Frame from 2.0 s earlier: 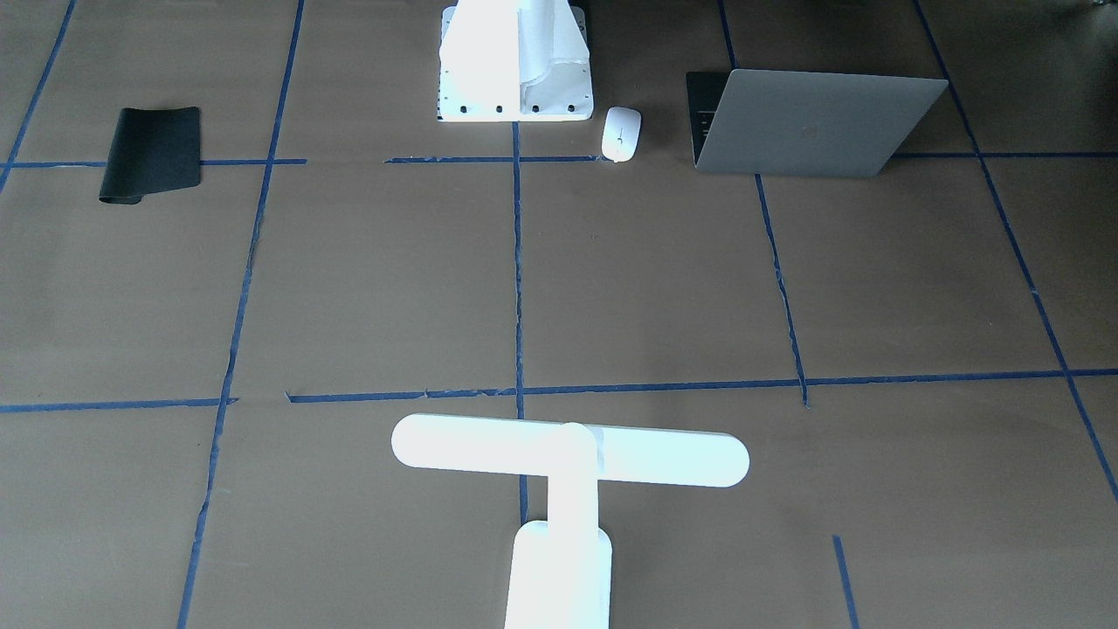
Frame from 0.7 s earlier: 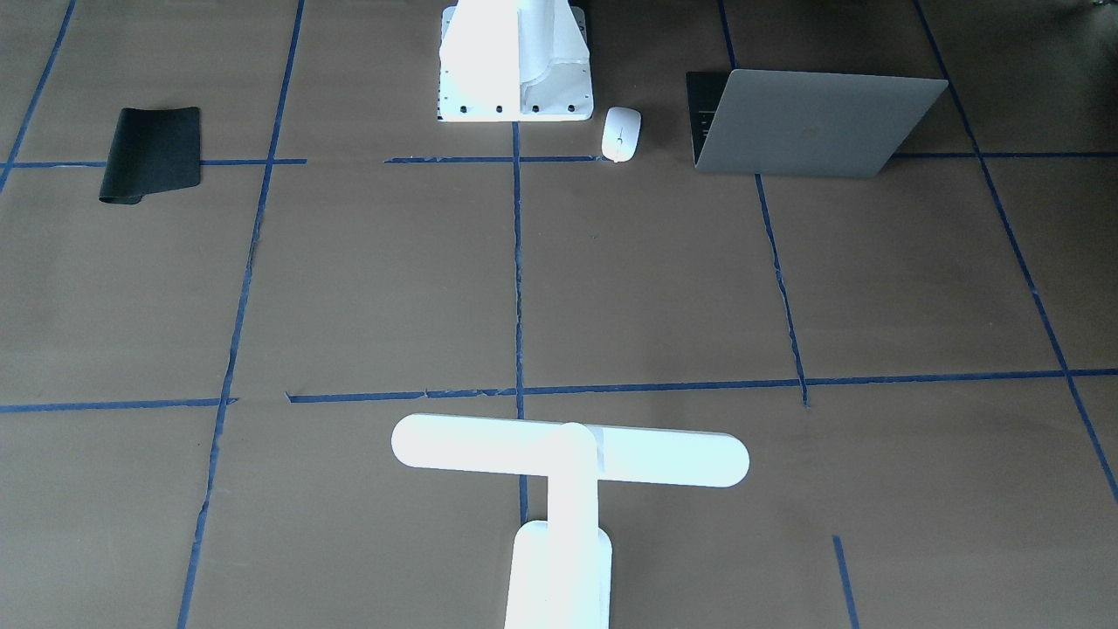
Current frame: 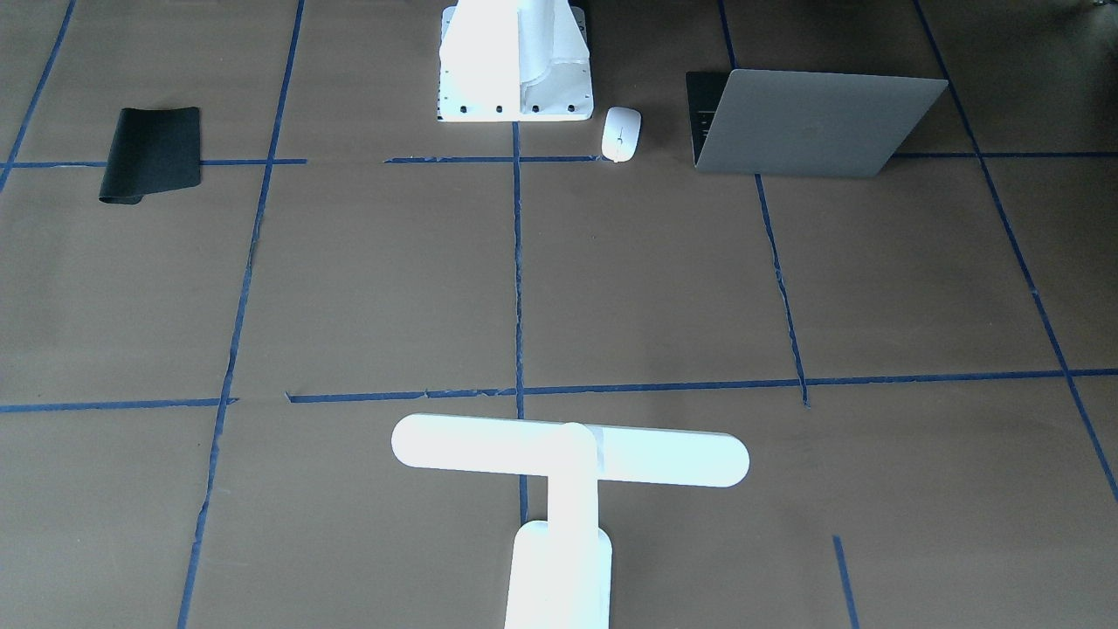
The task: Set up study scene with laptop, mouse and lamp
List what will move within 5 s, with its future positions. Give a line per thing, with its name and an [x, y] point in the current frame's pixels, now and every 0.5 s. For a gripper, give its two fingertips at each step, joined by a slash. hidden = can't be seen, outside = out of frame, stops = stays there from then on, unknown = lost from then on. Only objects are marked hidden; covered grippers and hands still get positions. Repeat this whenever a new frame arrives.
robot's left gripper: outside outside outside/[1102, 145] [1061, 61]/[1021, 87] [975, 40]/[948, 77] [870, 60]/[855, 103] [856, 51]/[847, 96] [847, 51]/[839, 97] [834, 59]/[824, 105] [831, 66]/[823, 108] [829, 84]/[827, 94]

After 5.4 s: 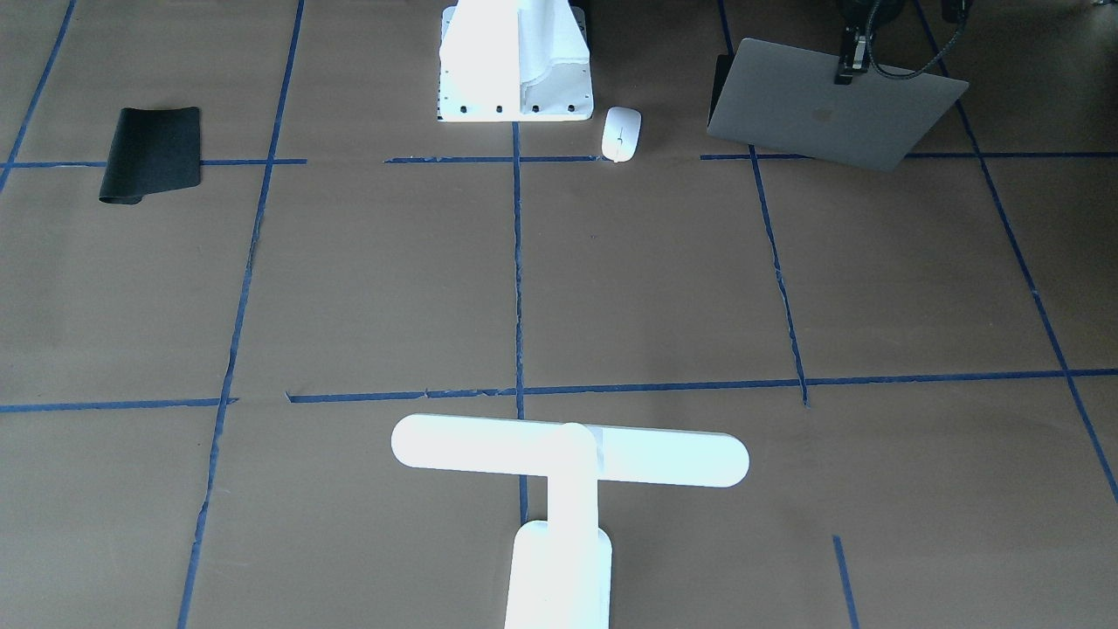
gray laptop: [832, 103] [851, 160] [839, 223] [793, 278] [708, 306] [638, 327] [604, 328] [569, 330] [555, 330] stops
robot's left gripper: [842, 81]/[842, 84] [863, 123]/[863, 126] [860, 216]/[861, 219] [810, 274]/[811, 278] [726, 317]/[727, 321] [630, 315]/[630, 319] [572, 313]/[573, 317] [558, 336]/[558, 340] [559, 331]/[562, 351] [556, 293]/[559, 357] [603, 239]/[593, 300]

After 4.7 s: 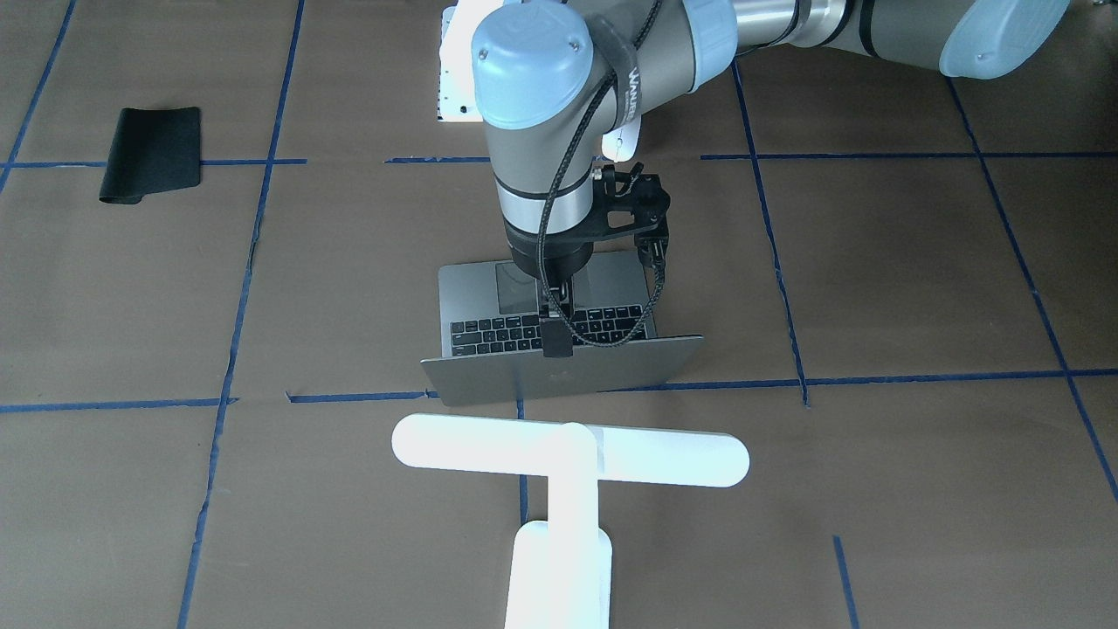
robot's left gripper: [567, 271]/[564, 337] [634, 215]/[614, 270] [681, 161]/[640, 198] [685, 120]/[635, 144] [674, 98]/[621, 117] stops
robot's right gripper: outside outside outside outside [75, 177]/[20, 179] [119, 152]/[64, 154] [132, 143]/[76, 146] [138, 144]/[85, 147] [137, 146]/[88, 148] [118, 149]/[116, 149] [127, 148]/[126, 148]

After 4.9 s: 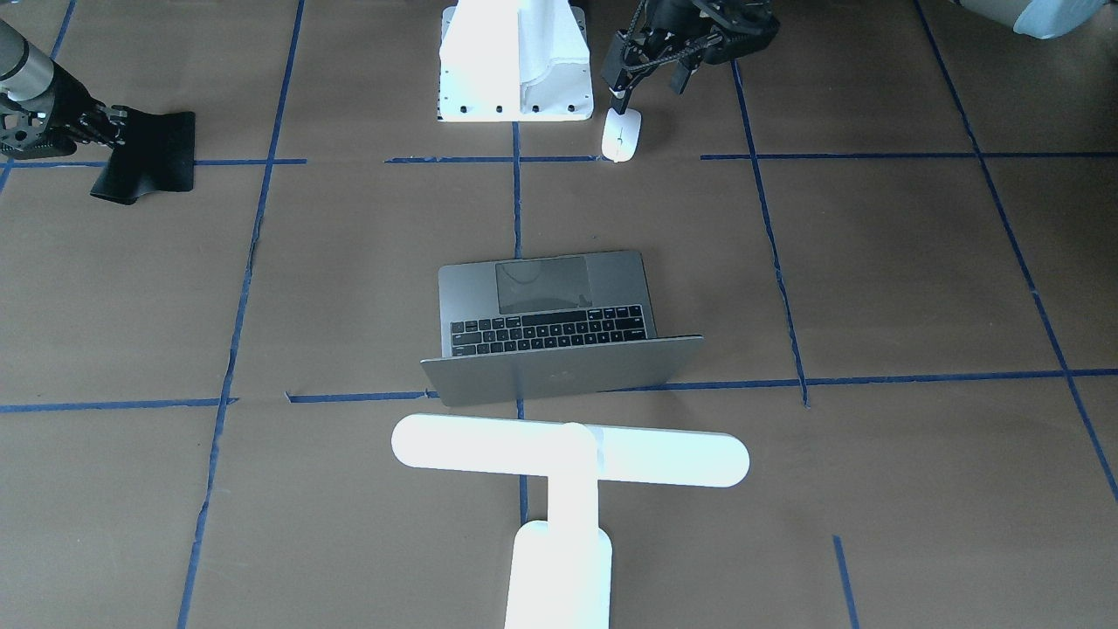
black mouse pad: [147, 154] [192, 184] [250, 225] [315, 274] [362, 310] [369, 319] [376, 328] stops
robot's right gripper: [124, 148]/[122, 148] [160, 168]/[158, 168] [231, 201]/[229, 201] [307, 253]/[306, 254] [336, 302]/[335, 303] [343, 318]/[341, 318] [347, 315]/[330, 321] [346, 311]/[289, 325] [296, 313]/[231, 319] [204, 309]/[127, 319] [94, 324]/[7, 337]

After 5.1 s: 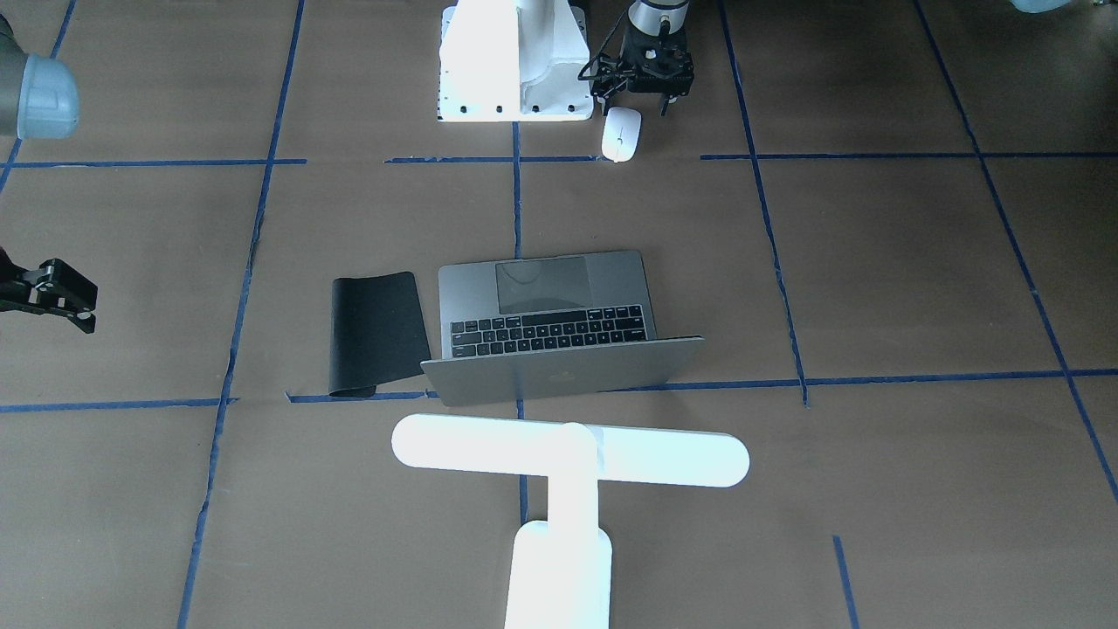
white mouse: [620, 135] [620, 135] [620, 135] [620, 135] [620, 133] [620, 128] [549, 184] [478, 228] [407, 272] [382, 304] [386, 310]
robot's left gripper: [658, 114]/[606, 113] [645, 128]/[596, 127] [645, 132]/[596, 131] [635, 133]/[601, 132] [635, 131]/[601, 130] [630, 132]/[594, 129] [569, 182]/[529, 182] [464, 231]/[420, 233] [400, 270]/[355, 272] [407, 298]/[363, 302] [414, 308]/[371, 312]
robot's right gripper: [87, 325]/outside [52, 331]/outside [50, 330]/outside [49, 331]/outside [46, 332]/outside [40, 326]/outside [7, 306]/outside outside stops

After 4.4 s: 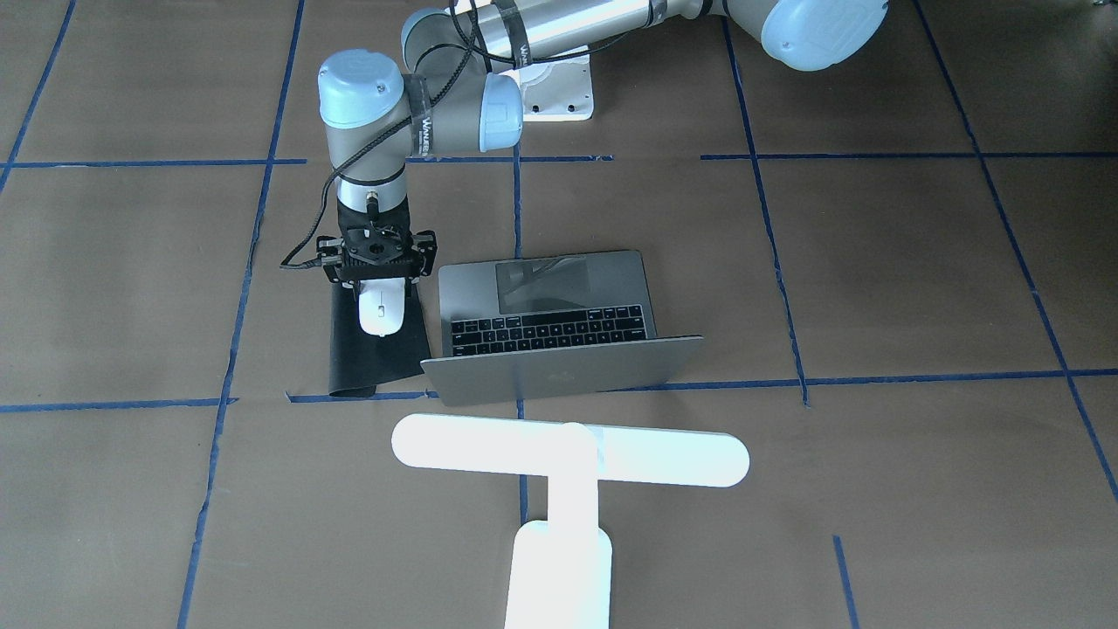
robot's left gripper: [404, 293]/[360, 296] [414, 307]/[371, 311] [420, 305]/[360, 310] [421, 307]/[355, 312] [492, 273]/[427, 277] [582, 214]/[519, 214] [669, 189]/[604, 182] [765, 196]/[699, 187] [900, 212]/[831, 200] [1059, 211]/[988, 200] outside/[1103, 199]

